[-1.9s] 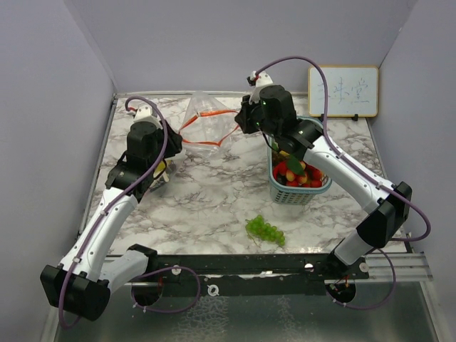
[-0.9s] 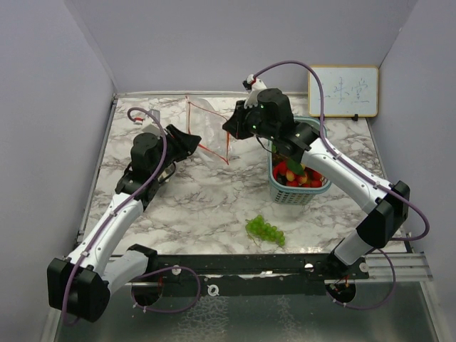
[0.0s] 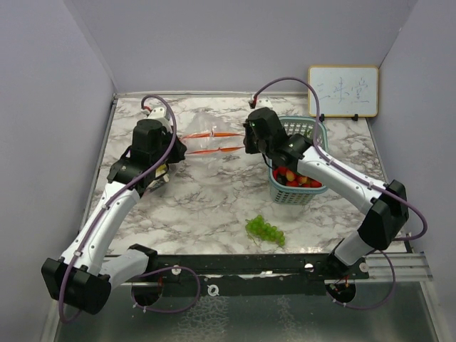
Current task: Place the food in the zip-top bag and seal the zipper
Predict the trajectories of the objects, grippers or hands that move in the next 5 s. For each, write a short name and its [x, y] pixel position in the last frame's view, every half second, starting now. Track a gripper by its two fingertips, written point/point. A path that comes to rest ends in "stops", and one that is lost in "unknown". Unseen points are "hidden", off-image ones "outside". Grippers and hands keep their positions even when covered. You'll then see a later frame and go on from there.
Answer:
clear zip-top bag with orange zipper: [210, 138] [204, 146] [200, 152] [199, 156] [198, 157] [198, 157] [212, 160] [219, 165] stops
green grape bunch: [265, 230] [265, 230] [265, 230] [266, 231] [257, 219] [223, 170] [210, 147] [216, 148] [212, 168] [210, 176] [210, 176]
red lychee bunch with leaves: [298, 170] hidden hidden [298, 170] [298, 170] hidden [298, 170] [298, 170] [298, 170] [298, 170] [285, 161]
robot's left gripper: [184, 147]/[184, 147] [187, 150]/[187, 150] [188, 148]/[188, 148] [189, 153]/[189, 153] [189, 153]/[189, 153] [191, 153]/[191, 153] [203, 154]/[204, 154] [212, 154]/[212, 154] [213, 157]/[213, 157] stops
robot's right gripper: [246, 140]/[248, 140] [232, 139]/[251, 130] [233, 217]/[249, 202] [255, 236]/[276, 222] [263, 236]/[270, 231] [224, 176]/[226, 174] [206, 149]/[208, 149] [213, 146]/[223, 144] [229, 148]/[254, 138] [288, 154]/[316, 156] [294, 171]/[312, 172]

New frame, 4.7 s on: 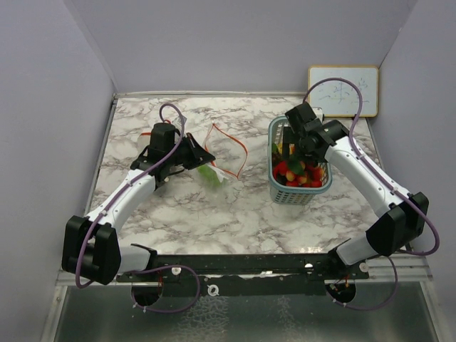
clear zip-top bag with orange zipper: [221, 162] [221, 162] [221, 162] [221, 163] [220, 166] [220, 170] [218, 172] [212, 172] [207, 170] [207, 166] [216, 154]
green grape bunch: [210, 176] [210, 176] [210, 176] [210, 176] [208, 177] [207, 177] [205, 178] [201, 180] [196, 178] [199, 178] [214, 165]
red lychee bunch with leaves: [298, 170] [278, 157] [259, 143] [243, 134] [238, 145] [234, 155] [230, 161] [225, 157] [220, 150] [218, 145] [218, 135]
robot's left gripper: [214, 157]/[214, 157] [214, 158]/[214, 158] [214, 158]/[214, 158] [214, 159]/[214, 159] [215, 157]/[215, 157] [216, 155]/[216, 155] [215, 154]/[215, 154] [214, 153]/[214, 153] [214, 144]/[214, 144] [214, 135]/[214, 135] [201, 143]/[201, 143]
robot's right gripper: [290, 158]/[319, 159] [298, 171]/[306, 172] [288, 129]/[299, 129] [242, 128]/[246, 125] [223, 141]/[224, 139] [232, 155]/[239, 154] [216, 154]/[233, 146] [240, 150]/[260, 147] [234, 159]/[248, 158] [230, 146]/[234, 146] [242, 130]/[243, 130]

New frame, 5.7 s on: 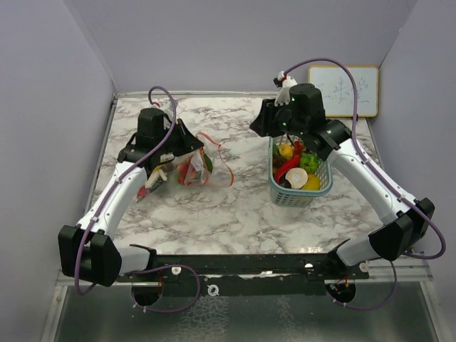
clear zip-top bag with orange zipper: [204, 164] [207, 167] [210, 169] [213, 170] [216, 168] [219, 166] [222, 165] stops
green grape bunch: hidden hidden hidden [200, 176] [203, 172] [210, 167] [215, 164] [217, 163] stops
red lychee bunch with leaves: [195, 167] [197, 172] [200, 176] [203, 178] [207, 176] [212, 174] [214, 173] stops
red chili pepper: [286, 167] [284, 168] [283, 168] [288, 167] [302, 165] [306, 167] stops
brown longan bunch: [279, 161] hidden hidden hidden [282, 145] [283, 155] [282, 164] stops
robot's left gripper: [203, 144]/[203, 144] [209, 141]/[209, 141] [214, 137]/[214, 137] [214, 150]/[214, 150] [214, 148]/[214, 148] [215, 145]/[215, 145] stops
robot's right gripper: [251, 126]/[261, 124] [279, 152]/[301, 150] [277, 161]/[296, 157] [274, 153]/[280, 151] [282, 133]/[285, 132] [286, 128]/[289, 127] [285, 141]/[306, 138] [289, 141]/[307, 141] [288, 120]/[307, 121] [292, 135]/[309, 137] [297, 120]/[314, 124]

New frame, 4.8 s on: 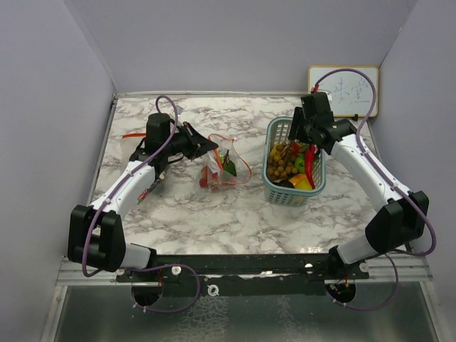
cherry tomato sprig: [300, 147] [300, 146] [298, 147] [298, 148] [299, 150] [300, 142] [299, 133] [289, 155] [281, 178] [283, 171] [290, 148]
red chili pepper: [309, 166] [309, 167] [310, 169] [307, 168] [301, 164] [304, 159] [311, 154] [307, 171] [301, 186] [298, 183] [296, 179]
green bell pepper: [302, 163] [302, 164] [302, 166] [303, 170] [306, 174] [308, 175] [308, 174] [308, 174] hidden [308, 175] [308, 174]
robot's right gripper: [294, 134]/[311, 137] [298, 125]/[315, 129] [299, 149]/[312, 151] [300, 156]/[316, 159] [301, 155]/[317, 157] [306, 152]/[312, 153] [311, 125]/[317, 125] [295, 160]/[301, 159] [284, 172]/[299, 172] [281, 169]/[287, 168] [290, 134]/[292, 134]

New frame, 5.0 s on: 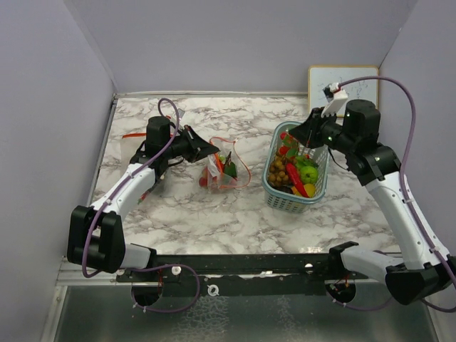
red lychee bunch with leaves: [217, 173] [219, 175] [218, 177] [217, 180] [218, 180] [218, 177] [215, 173] [216, 177] [216, 182] stops
cherry tomato sprig: [290, 146] [252, 156] [244, 165] [236, 175] [234, 177] [235, 172] [234, 165] [233, 170] [232, 174] stops
red chili pepper: [296, 179] [296, 179] [296, 180] [297, 182] [296, 182] [296, 182] [288, 179] [267, 170] [247, 161] [238, 162] [231, 165]
robot's right gripper: [290, 131]/[291, 131] [248, 140]/[249, 139] [235, 158]/[236, 157] [218, 158]/[228, 154] [264, 148]/[283, 147] [281, 175]/[301, 176] [282, 186]/[295, 186] [285, 160]/[289, 160] [243, 163]/[246, 162] [230, 176]/[232, 175] [225, 179]/[228, 179]

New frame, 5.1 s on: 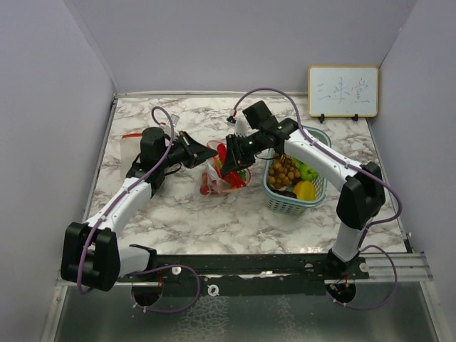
clear zip-top bag with orange zipper: [224, 170] [223, 173] [222, 177] [222, 178] [224, 169] [226, 158] [226, 158] [226, 161] [225, 165] [222, 170] [221, 173]
green grape bunch: hidden hidden hidden hidden hidden hidden hidden hidden [204, 174] [201, 181] [199, 185]
red lychee bunch with leaves: [216, 181] [215, 182] [214, 183] [213, 184] [216, 177] [220, 169] [221, 168] [221, 169] [219, 172] [218, 176] [217, 179]
cherry tomato sprig: [235, 176] [235, 178] [234, 180] [234, 181] [234, 170] [234, 155] [234, 153] [235, 155] [235, 158] [233, 161] [232, 163]
red chili pepper: [229, 166] [228, 171] [226, 177] [224, 178] [227, 172] [231, 164] [236, 164] [240, 166] [243, 168] stops
robot's left gripper: [217, 152]/[217, 152] [216, 156]/[216, 156] [215, 159]/[215, 159] [215, 161]/[215, 161] [215, 161]/[215, 161] [215, 158]/[215, 157] [204, 149]/[216, 146] [185, 136]/[205, 155] [201, 124]/[216, 149] [212, 137]/[221, 155] [219, 149]/[219, 149]
robot's right gripper: [221, 173]/[225, 174] [224, 168]/[236, 168] [224, 156]/[235, 158] [222, 147]/[234, 149] [224, 147]/[230, 148] [220, 123]/[222, 123] [216, 119]/[218, 119] [217, 127]/[218, 125] [213, 136]/[214, 135] [211, 139]/[212, 137] [210, 141]/[210, 140]

